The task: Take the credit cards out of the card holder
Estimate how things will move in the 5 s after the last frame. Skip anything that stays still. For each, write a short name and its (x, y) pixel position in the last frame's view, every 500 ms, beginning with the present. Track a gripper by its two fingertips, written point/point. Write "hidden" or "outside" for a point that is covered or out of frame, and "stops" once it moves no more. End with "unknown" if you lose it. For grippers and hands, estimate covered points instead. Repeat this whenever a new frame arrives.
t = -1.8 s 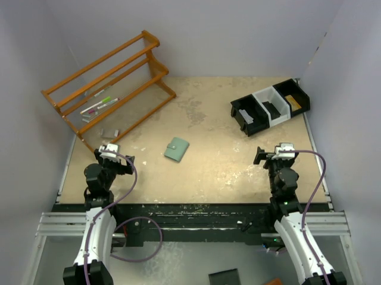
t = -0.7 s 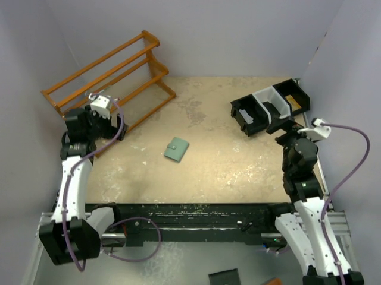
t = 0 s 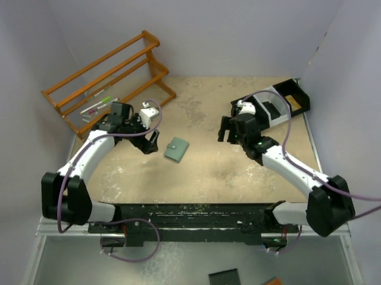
green card holder: (177, 149) (177, 149) (177, 149) (173, 149) (167, 149) (160, 147) (156, 146) (152, 147) (153, 147) (163, 141) (170, 137)
black and white three-compartment tray: (270, 107) (270, 107) (270, 107) (270, 107) (270, 107) (270, 107) (257, 113) (228, 125) (213, 128) stops
robot's left gripper: (145, 138)/(158, 150) (161, 140)/(172, 151) (173, 139)/(181, 148) (178, 143)/(178, 144) (169, 141)/(169, 141) (163, 144)/(163, 144) (160, 136)/(160, 136) (156, 139)/(156, 139) (156, 140)/(156, 141) (165, 133)/(165, 133) (172, 128)/(172, 128)
robot's right gripper: (219, 133)/(237, 134) (214, 121)/(233, 123) (239, 113)/(259, 117) (242, 116)/(260, 119) (242, 116)/(253, 116) (240, 117)/(246, 117) (229, 121)/(231, 121) (190, 130)/(192, 130) (166, 125)/(178, 125) (184, 128)/(195, 126) (170, 148)/(173, 142)

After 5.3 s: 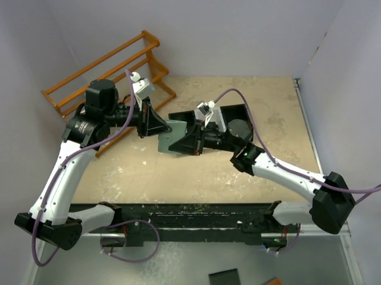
green card holder: (172, 137) (179, 117) (168, 127) (166, 129) (165, 129) (167, 129) (176, 126) (178, 125) (173, 128) (170, 130) (169, 135)
robot's left gripper: (171, 127)/(171, 128) (151, 119)/(164, 130) (152, 119)/(164, 130) (156, 126)/(163, 131) (159, 130)/(159, 130) (156, 130)/(156, 130) (157, 129)/(157, 130) (133, 127)/(148, 137) (154, 125)/(166, 138) (157, 132)/(158, 134) (158, 135)/(158, 136)
robot's right gripper: (170, 146)/(170, 145) (175, 127)/(177, 126) (168, 138)/(170, 137) (162, 138)/(165, 138) (163, 139)/(165, 138) (162, 139)/(164, 138) (168, 138)/(170, 137) (185, 130)/(188, 129) (170, 135)/(172, 134) (169, 141)/(170, 140) (169, 145)/(170, 144)

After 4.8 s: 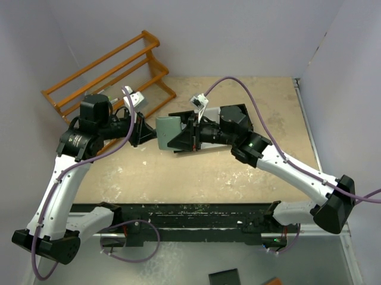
green card holder: (169, 133) (169, 137) (168, 141) (166, 144) (164, 148) (166, 146) (169, 140) (173, 135) (170, 134) (167, 135) (165, 138)
robot's left gripper: (157, 133)/(158, 134) (157, 137)/(158, 138) (153, 131)/(154, 132) (152, 128)/(153, 130) (155, 129)/(156, 131) (158, 126)/(158, 128) (153, 121)/(162, 136) (144, 133)/(154, 158) (144, 137)/(153, 161) (149, 130)/(157, 151) (147, 128)/(153, 138)
robot's right gripper: (169, 143)/(169, 142) (170, 144)/(172, 141) (176, 144)/(182, 140) (187, 149)/(193, 140) (186, 151)/(191, 137) (182, 161)/(184, 151) (182, 152)/(182, 152) (184, 138)/(185, 138) (179, 138)/(180, 137) (175, 139)/(176, 139) (174, 141)/(175, 141)

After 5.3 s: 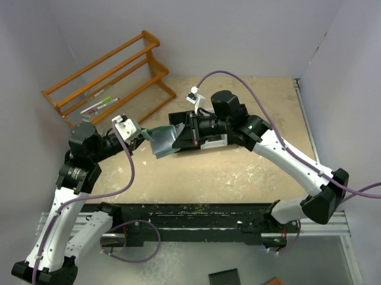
green card holder: (164, 140) (167, 123) (166, 117) (170, 116) (166, 119) (163, 121) (165, 119) (167, 118) (166, 117) (164, 114) (163, 114)
robot's left gripper: (151, 130)/(152, 132) (155, 123)/(155, 123) (163, 121)/(163, 121) (162, 122)/(162, 122) (161, 126)/(161, 126) (161, 127)/(161, 127) (161, 125)/(161, 125) (160, 125)/(160, 125) (160, 124)/(160, 124) (159, 120)/(159, 120) (159, 120)/(159, 120)
robot's right gripper: (174, 145)/(174, 145) (181, 146)/(185, 142) (186, 151)/(194, 145) (183, 143)/(181, 137) (197, 138)/(193, 134) (189, 137)/(187, 133) (185, 134)/(184, 134) (192, 130)/(189, 129) (187, 129)/(184, 129) (176, 129)/(173, 131) (180, 132)/(175, 133)

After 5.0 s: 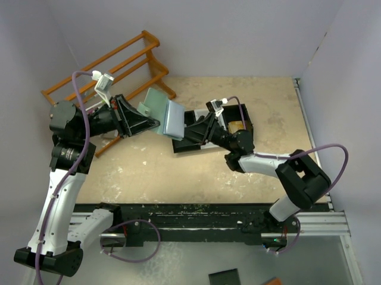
green card holder: (163, 114) (163, 115) (164, 115) (167, 113) (169, 116) (176, 143) (171, 146) (166, 148) (165, 151) (165, 154) (167, 154)
robot's left gripper: (159, 120)/(159, 120) (159, 121)/(159, 121) (159, 121)/(159, 121) (158, 123)/(160, 125) (152, 131)/(163, 143) (149, 128)/(162, 141) (152, 128)/(165, 140) (153, 130)/(163, 142) (164, 147)/(165, 150) (164, 154)/(164, 154) (166, 152)/(166, 152)
robot's right gripper: (179, 131)/(174, 132) (183, 136)/(179, 138) (182, 132)/(176, 132) (175, 131)/(175, 131) (184, 124)/(185, 124) (190, 146)/(191, 145) (183, 145)/(184, 145) (173, 154)/(174, 153) (180, 160)/(181, 159) (178, 161)/(178, 160) (179, 157)/(180, 154)

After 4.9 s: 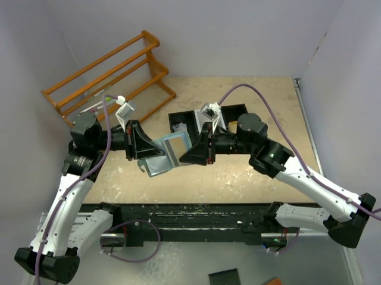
green card holder: (166, 154) (167, 155) (166, 153) (168, 148) (166, 149) (166, 152) (167, 149) (166, 139) (168, 132) (173, 132) (168, 135)
robot's left gripper: (165, 152)/(165, 152) (166, 151)/(166, 151) (166, 149)/(166, 149) (165, 145)/(165, 145) (165, 148)/(165, 148) (165, 150)/(165, 150) (165, 148)/(165, 148) (163, 146)/(163, 146) (163, 138)/(164, 152) stops
robot's right gripper: (179, 159)/(180, 156) (180, 156)/(180, 152) (179, 150)/(179, 148) (180, 145)/(184, 142) (182, 140)/(188, 136) (179, 151)/(185, 144) (181, 159)/(181, 151) (178, 150)/(178, 150) (180, 138)/(180, 138) (184, 136)/(184, 136) (177, 140)/(178, 140)

